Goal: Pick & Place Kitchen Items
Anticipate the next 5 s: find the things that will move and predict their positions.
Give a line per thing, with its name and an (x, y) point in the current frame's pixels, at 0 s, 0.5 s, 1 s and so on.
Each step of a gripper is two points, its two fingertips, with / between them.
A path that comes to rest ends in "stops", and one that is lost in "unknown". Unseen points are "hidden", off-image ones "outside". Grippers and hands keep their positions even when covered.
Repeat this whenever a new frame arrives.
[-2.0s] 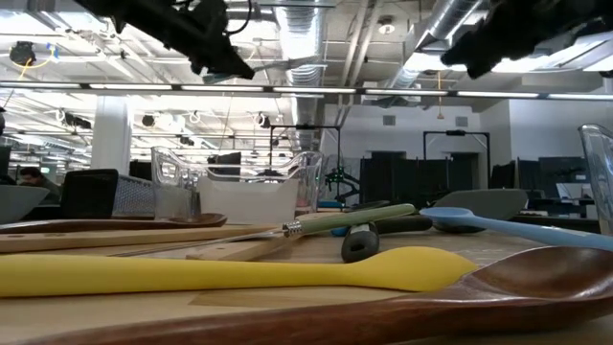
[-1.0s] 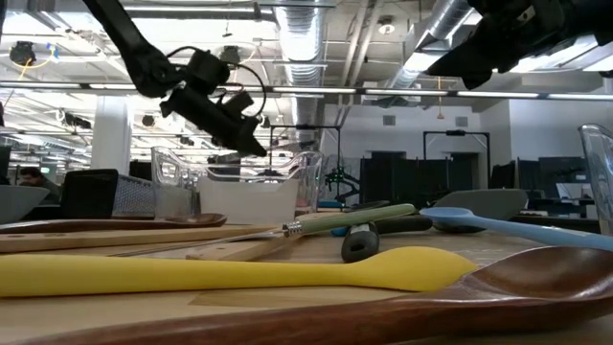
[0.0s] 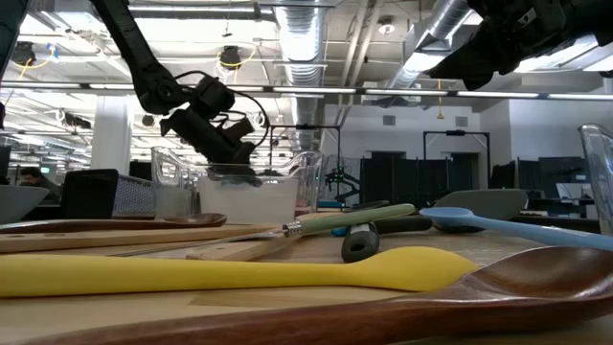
robot's left gripper: (261, 184)/(261, 184) (247, 195)/(248, 195) (251, 185)/(256, 185) (263, 91)/(266, 88) (274, 10)/(274, 10) (257, 8)/(257, 8) (268, 27)/(268, 27) (267, 29)/(267, 28) (263, 48)/(263, 48) stops

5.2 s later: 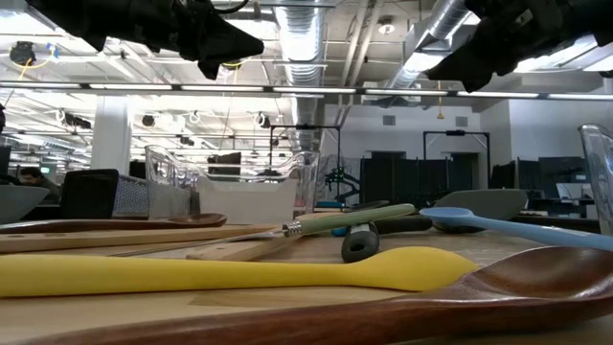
robot's left gripper: (263, 48)/(263, 47) (263, 45)/(263, 44) (264, 41)/(264, 40) (265, 40)/(265, 39) (263, 48)/(263, 48) (253, 60)/(253, 60) stops
robot's right gripper: (426, 74)/(426, 74) (416, 49)/(416, 49) (427, 56)/(427, 56) (424, 59)/(424, 59) (434, 106)/(434, 106) (444, 144)/(444, 144) (458, 165)/(459, 165) (456, 161)/(469, 167) (452, 159)/(473, 169) (448, 160)/(469, 169) (443, 163)/(467, 171)

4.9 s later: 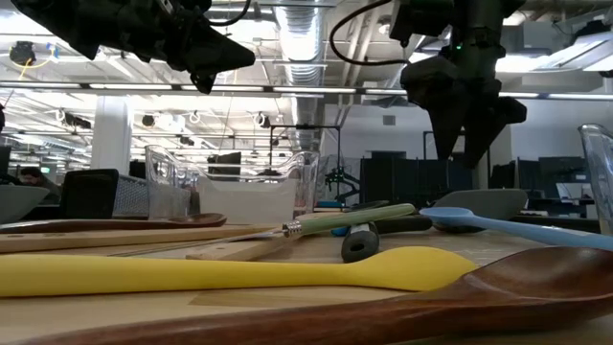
light blue silicone spoon: (517, 227) (517, 227) (516, 227) (512, 225) (497, 209) (486, 160) (485, 93) (501, 39) (547, 19) (578, 21) (597, 44)
clear plastic container: (601, 179) (601, 179) (601, 179) (604, 177) (609, 171) stops
robot's right gripper: (442, 160)/(466, 169) (470, 215)/(489, 214) (484, 244)/(495, 240) (483, 240)/(488, 238) (466, 230)/(469, 230) (420, 147)/(423, 148) (420, 71)/(424, 74) (480, 50)/(485, 52) (533, 30)/(537, 33) outside outside

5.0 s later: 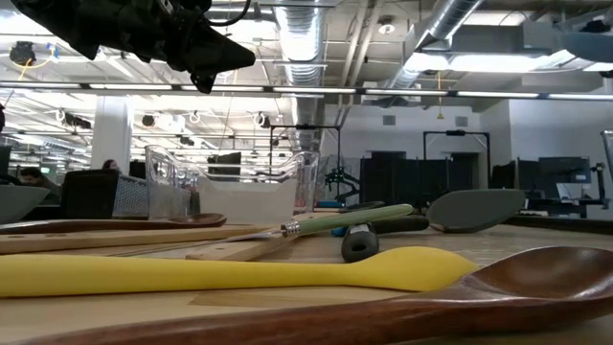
robot's right gripper: outside outside outside outside outside outside outside outside/(444, 2) (412, 73)/(413, 82) (398, 146)/(401, 151) (399, 181)/(402, 184)

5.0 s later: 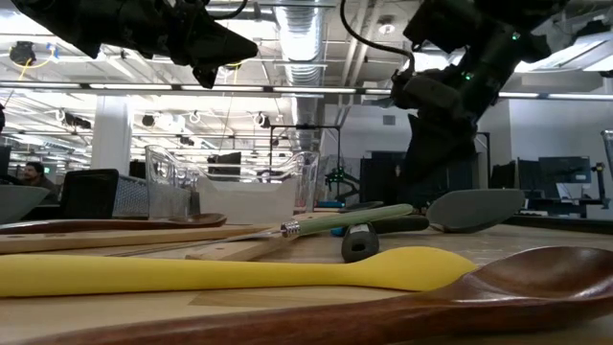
robot's left gripper: (256, 50)/(256, 49) (257, 48)/(257, 48) (256, 48)/(256, 48) (247, 30)/(247, 29) (233, 10)/(233, 10) (202, 23)/(201, 23) (143, 35)/(143, 35) (138, 33)/(137, 33) stops
robot's right gripper: (399, 181)/(402, 184) (374, 152)/(374, 157) (350, 72)/(347, 80) (347, 36)/(345, 42) outside (301, 26)/(301, 26) (284, 54)/(284, 54) (295, 126)/(295, 126) (303, 139)/(303, 139) (309, 130)/(301, 141) (298, 165)/(289, 173)

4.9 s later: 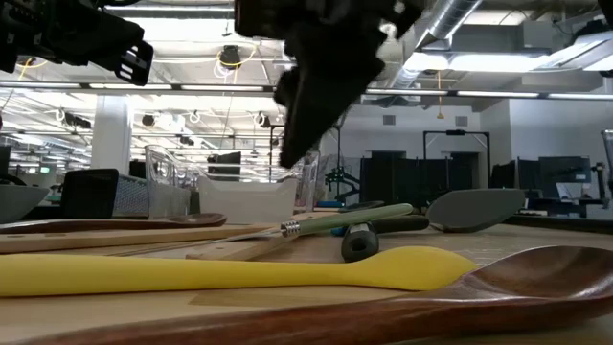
green-handled knife: (283, 230) (283, 230) (283, 230) (286, 229) (282, 135) hidden hidden hidden hidden (378, 85) (359, 83)
robot's left gripper: (138, 32)/(138, 31) (139, 32)/(138, 32) (139, 32)/(138, 31) (139, 32)/(138, 31) (139, 32)/(138, 31) (139, 32)/(138, 31) (139, 29)/(139, 29) (140, 25)/(139, 25) (164, 15)/(164, 15) (193, 27)/(193, 27) (228, 60)/(229, 58)
robot's right gripper: (301, 157)/(292, 166) (316, 224)/(305, 225) (318, 241)/(312, 240) (319, 238)/(316, 238) (316, 143)/(313, 146) outside/(329, 4) outside (398, 19)/(399, 19) (397, 48)/(398, 49) (374, 98)/(376, 98) (354, 93)/(357, 93)

